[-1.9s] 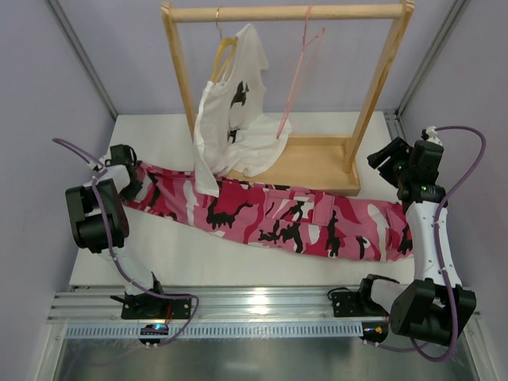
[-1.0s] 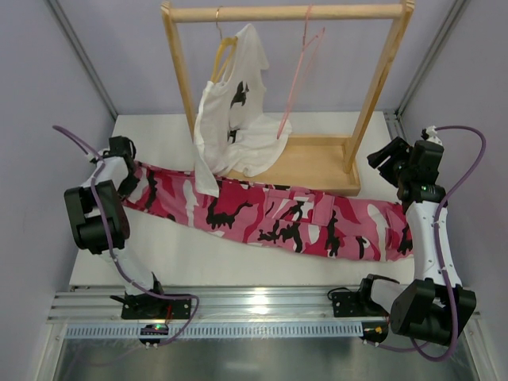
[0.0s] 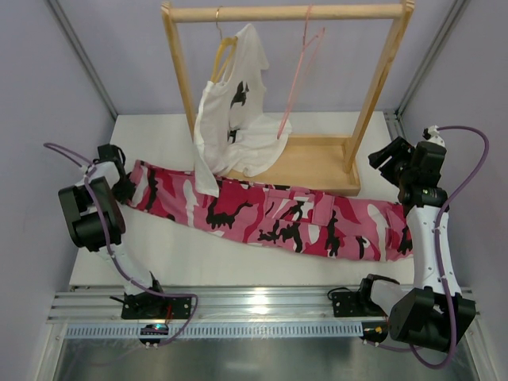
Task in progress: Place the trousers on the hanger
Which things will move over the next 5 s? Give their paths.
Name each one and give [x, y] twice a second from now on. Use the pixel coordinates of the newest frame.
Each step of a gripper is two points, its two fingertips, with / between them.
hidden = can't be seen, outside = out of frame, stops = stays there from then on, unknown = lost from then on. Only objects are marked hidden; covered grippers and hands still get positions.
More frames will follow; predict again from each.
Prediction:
pink camouflage trousers: [271, 217] [270, 219] [268, 224] [265, 227] stops
robot's left gripper: [126, 204]/[130, 200] [127, 203]/[127, 203] [107, 220]/[107, 219] [99, 239]/[100, 238] [94, 212]/[107, 192] [165, 215]/[178, 198] [160, 219]/[171, 200] stops
robot's right gripper: [370, 156]/[384, 168] [371, 157]/[385, 168] [365, 165]/[378, 177] [373, 185]/[385, 201] [376, 191]/[387, 204] [313, 180]/[326, 182] [311, 176]/[321, 183] [316, 188]/[324, 198] [317, 197]/[323, 205] [315, 199]/[320, 207] [317, 206]/[318, 206]

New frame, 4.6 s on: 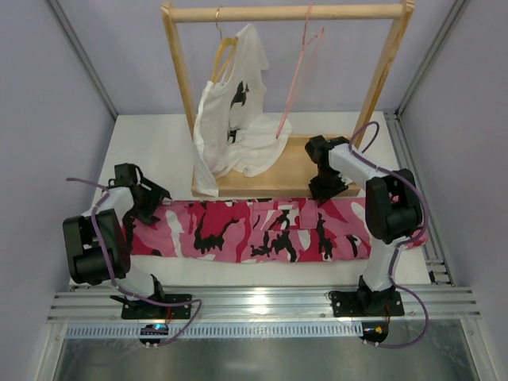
robot's left gripper: [159, 218]/[170, 199] [158, 218]/[168, 200] [147, 220]/[159, 201] [138, 219]/[152, 200] [150, 220]/[165, 203] [142, 229]/[157, 211] [135, 220]/[150, 203] [124, 234]/[136, 213] [105, 247]/[110, 222] [103, 266]/[107, 241] [100, 265]/[104, 244]
robot's right gripper: [316, 201]/[319, 207] [318, 204]/[318, 204] [320, 196]/[320, 196] [328, 185]/[340, 196] [372, 206]/[381, 221] [390, 219]/[399, 233] [369, 189]/[381, 200] [310, 217]/[320, 224] [305, 220]/[314, 226] [304, 231]/[313, 237] [306, 219]/[316, 224]

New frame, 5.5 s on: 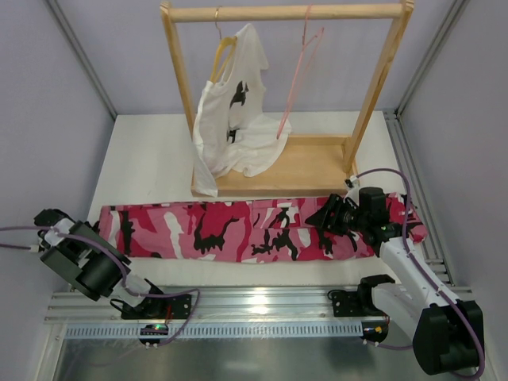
pink camouflage trousers: [264, 229] [268, 229] [282, 229] [292, 229] stops
robot's left gripper: [99, 254]/[100, 252] [114, 231]/[114, 231] [157, 201]/[157, 201] [212, 245]/[220, 243] [207, 232]/[221, 225] [215, 246]/[224, 241] [191, 230]/[206, 222] [184, 230]/[195, 220] [190, 227]/[201, 215] [192, 233]/[202, 221] [188, 235]/[199, 222]
robot's right gripper: [306, 221]/[316, 226] [306, 222]/[315, 226] [306, 220]/[316, 224] [306, 214]/[317, 219] [258, 220]/[274, 223] [227, 208]/[236, 209] [219, 228]/[227, 228] [223, 233]/[238, 233] [217, 230]/[235, 232] [217, 232]/[231, 233] [221, 233]/[230, 234]

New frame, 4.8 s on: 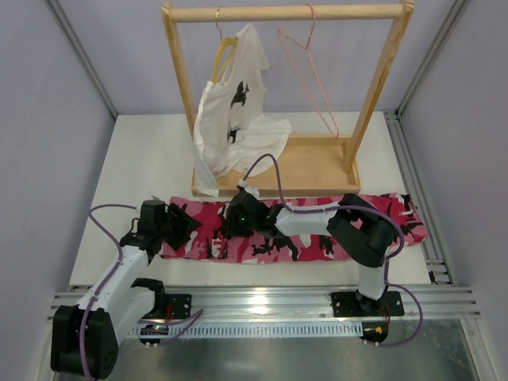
pink camouflage trousers: [292, 229] [294, 229] [296, 229] [298, 228] [299, 228] [300, 228] [300, 228] [299, 228] [290, 228] [266, 228] [265, 229]
robot's left gripper: [190, 236]/[200, 224] [185, 230]/[196, 217] [173, 213]/[187, 198] [175, 225]/[193, 211] [181, 233]/[198, 220] [182, 235]/[199, 222] [183, 233]/[199, 220] [184, 234]/[199, 222] [185, 223]/[185, 223] [141, 229]/[152, 214] [150, 216]/[163, 201]
robot's right gripper: [223, 233]/[229, 233] [221, 233]/[229, 234] [229, 235]/[230, 235] [269, 236]/[270, 236] [265, 239]/[276, 239] [264, 232]/[265, 232] [272, 234]/[274, 234] [263, 244]/[280, 243] [251, 240]/[254, 240] [215, 230]/[215, 230] [259, 227]/[260, 227]

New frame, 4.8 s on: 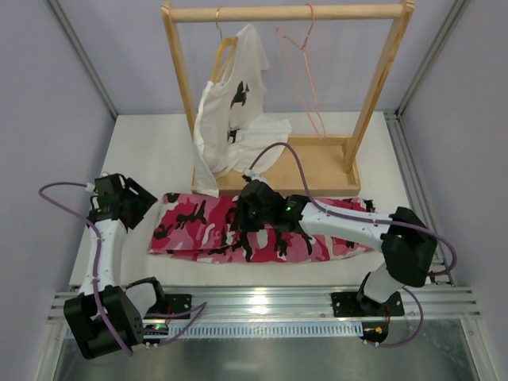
pink camouflage trousers: [262, 229] [270, 229] [274, 229] stops
robot's left gripper: [143, 216]/[156, 200] [166, 223]/[179, 209] [168, 221]/[181, 208] [194, 225]/[208, 215] [212, 227]/[226, 219] [213, 233]/[228, 224] [212, 226]/[227, 217] [206, 228]/[221, 218] [206, 232]/[221, 222] stops
robot's right gripper: [233, 227]/[234, 227] [287, 222]/[287, 222] [259, 233]/[262, 233] [263, 228]/[276, 225] [295, 216]/[301, 218] [289, 216]/[301, 221] [277, 220]/[281, 221] [236, 225]/[246, 224] [268, 217]/[283, 216] [284, 216]/[297, 219] [284, 215]/[286, 216]

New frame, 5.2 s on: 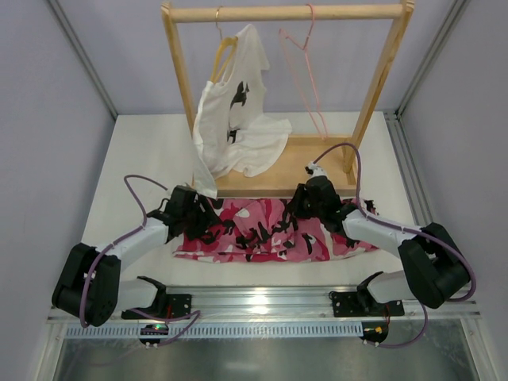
robot's right gripper: [287, 208]/[289, 208] [292, 211]/[299, 212] [279, 232]/[285, 232] [272, 222]/[279, 221] [236, 233]/[247, 226] [244, 242]/[252, 236] [268, 232]/[268, 231] [310, 231]/[310, 231] [291, 210]/[298, 211] [276, 226]/[282, 225] [285, 222]/[304, 223]

